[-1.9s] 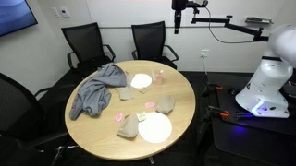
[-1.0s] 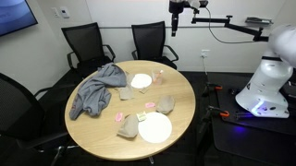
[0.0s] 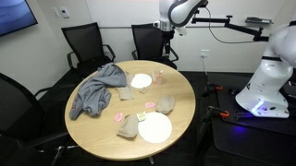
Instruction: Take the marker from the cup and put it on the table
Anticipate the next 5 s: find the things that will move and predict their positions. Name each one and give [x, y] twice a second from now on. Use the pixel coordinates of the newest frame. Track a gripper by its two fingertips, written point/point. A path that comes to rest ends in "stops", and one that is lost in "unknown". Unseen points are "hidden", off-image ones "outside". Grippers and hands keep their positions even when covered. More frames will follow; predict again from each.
orange marker: [158, 77] [158, 77] [158, 77] [158, 77] [158, 77] [158, 77] [158, 77] [158, 77] [158, 77] [158, 75] [156, 67]
gripper: [167, 51]/[167, 58] [166, 57]/[166, 63] [164, 62]/[164, 67] [161, 65]/[162, 69] [159, 67]/[160, 71] [157, 69]/[158, 73] [158, 70]/[158, 74] [159, 71]/[160, 74] [160, 73]/[161, 74] [160, 72]/[161, 73] [159, 64]/[159, 65]

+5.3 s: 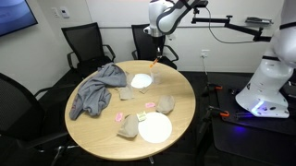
orange marker: [155, 61] [158, 57] [161, 52] [162, 53] [161, 58] [160, 63] [160, 67] [160, 70] stops
gripper: [158, 57]/[158, 59] [160, 46]/[160, 48] [165, 47]/[165, 48] [167, 50]/[166, 52] [165, 56]/[164, 58] [164, 62]/[163, 63] [164, 66]/[163, 67] [163, 67]/[161, 69] [163, 63]/[158, 69] [159, 56]/[154, 62] [157, 50]/[153, 57]

